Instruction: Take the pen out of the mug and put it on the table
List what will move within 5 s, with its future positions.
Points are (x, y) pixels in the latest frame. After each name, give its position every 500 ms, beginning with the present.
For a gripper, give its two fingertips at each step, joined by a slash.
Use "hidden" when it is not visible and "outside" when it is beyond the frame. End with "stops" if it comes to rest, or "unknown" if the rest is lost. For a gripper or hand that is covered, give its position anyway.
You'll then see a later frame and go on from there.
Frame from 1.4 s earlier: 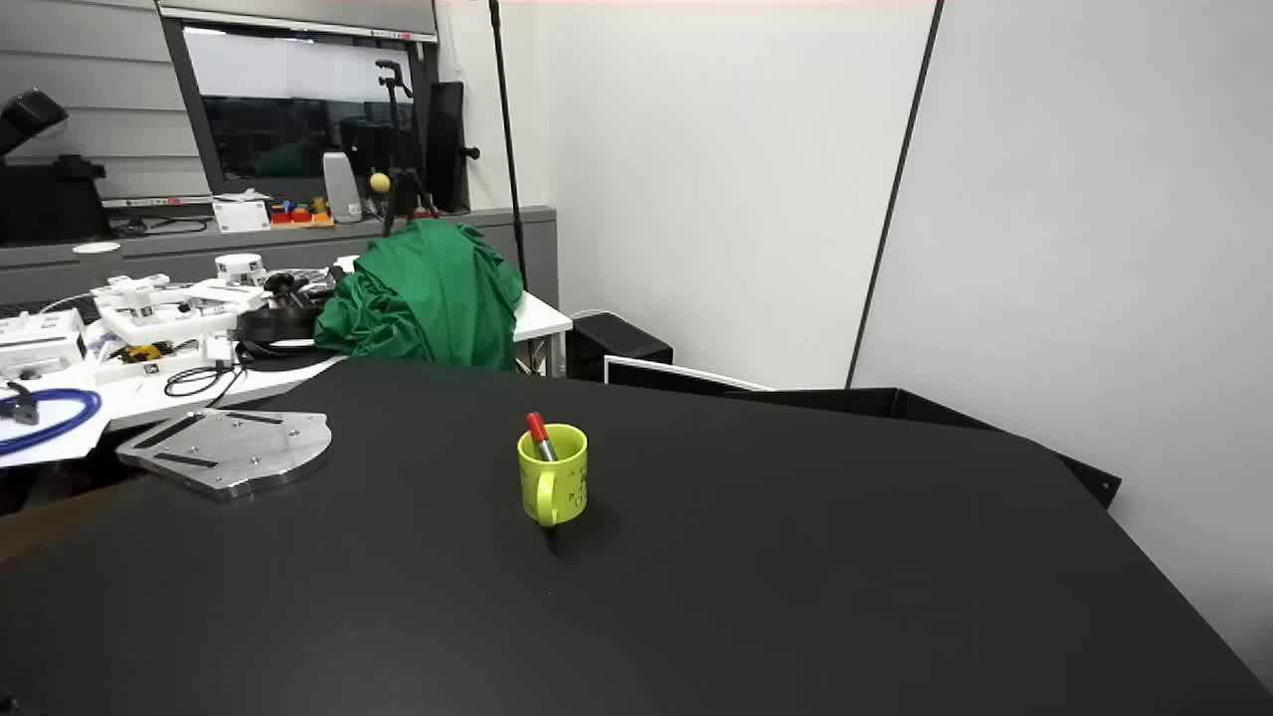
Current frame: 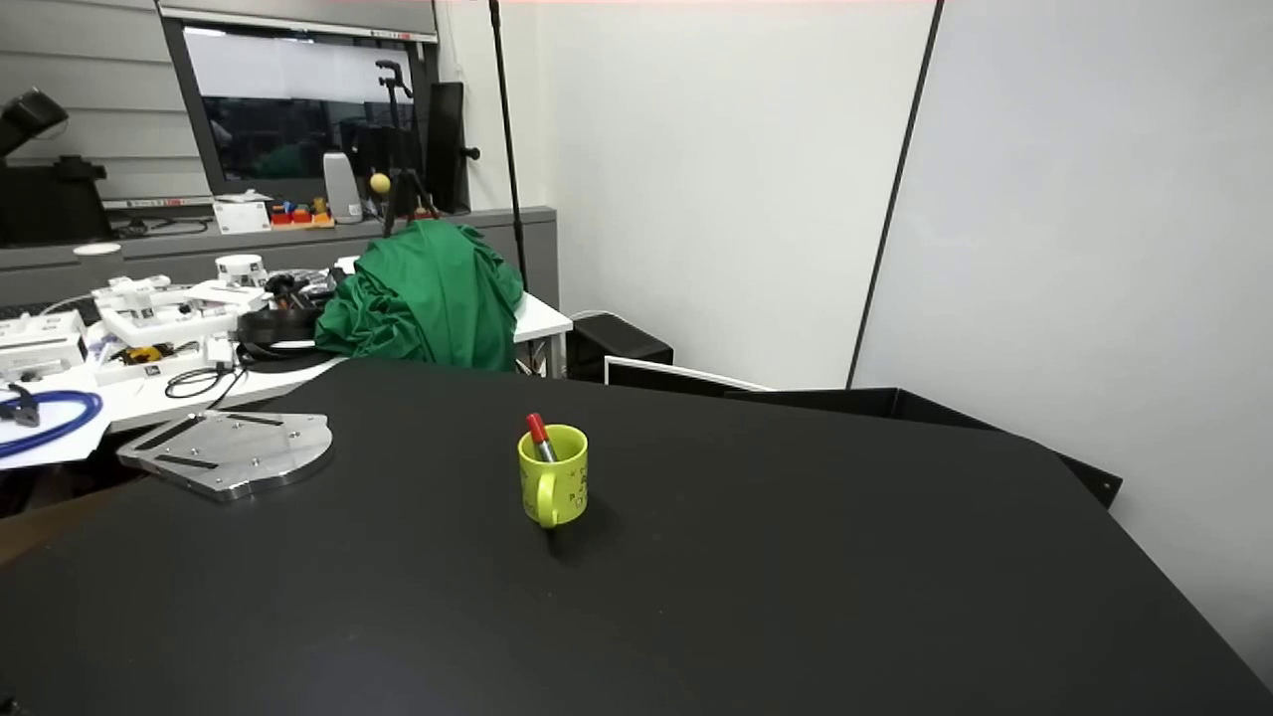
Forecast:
gripper: outside (689, 113)/(580, 115) (617, 204)/(536, 204) (582, 219)/(512, 221) (583, 223)/(513, 225) (572, 327)/(507, 329) (577, 374)/(517, 378) (566, 379)/(510, 386) (548, 386)/(491, 396) (552, 400)/(496, 413) (557, 410)/(501, 425)

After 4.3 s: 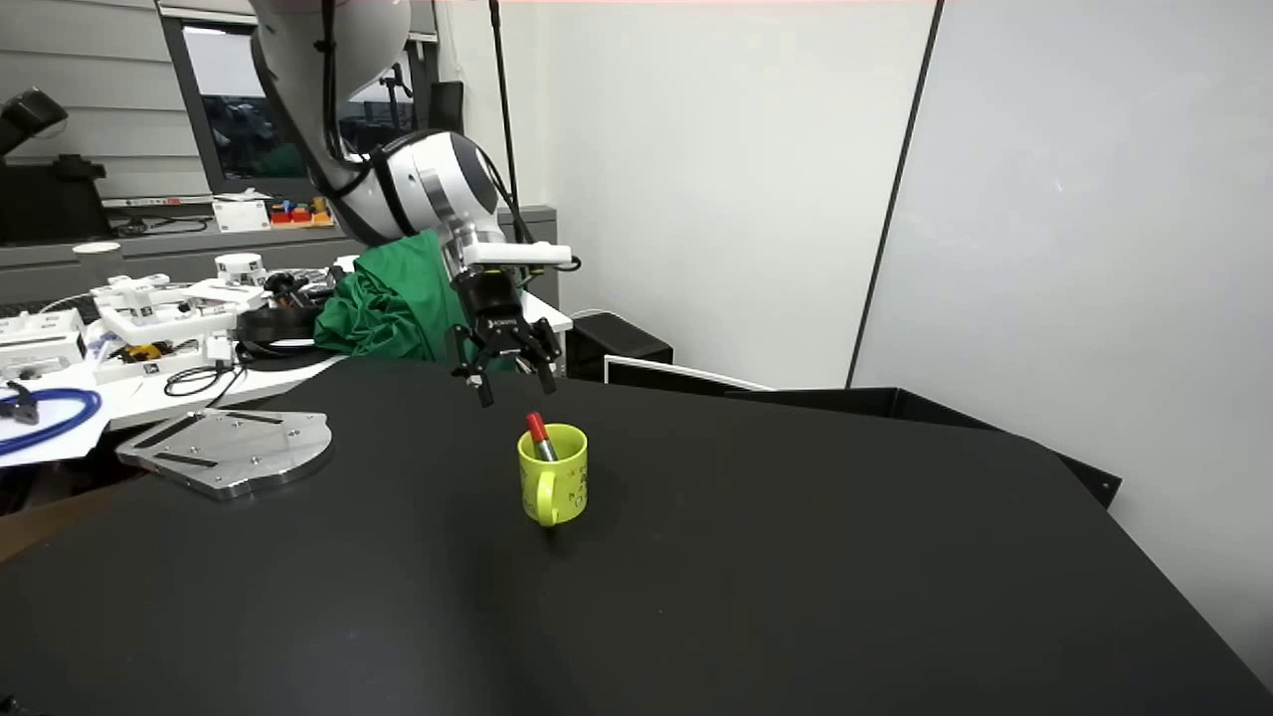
grey marker pen with red cap: (551, 461) (551, 461) (551, 461) (551, 461) (545, 465) (544, 454) (555, 408) (570, 342) (613, 384) (640, 481) (636, 555)
gripper: (548, 393)/(492, 405) (555, 406)/(499, 420) (557, 414)/(501, 428) (554, 420)/(506, 432) (541, 429)/(523, 433) (546, 423)/(531, 426) (553, 363)/(537, 364) (576, 298)/(558, 297) (634, 338)/(614, 334) (672, 436)/(652, 429) (670, 540)/(651, 531)

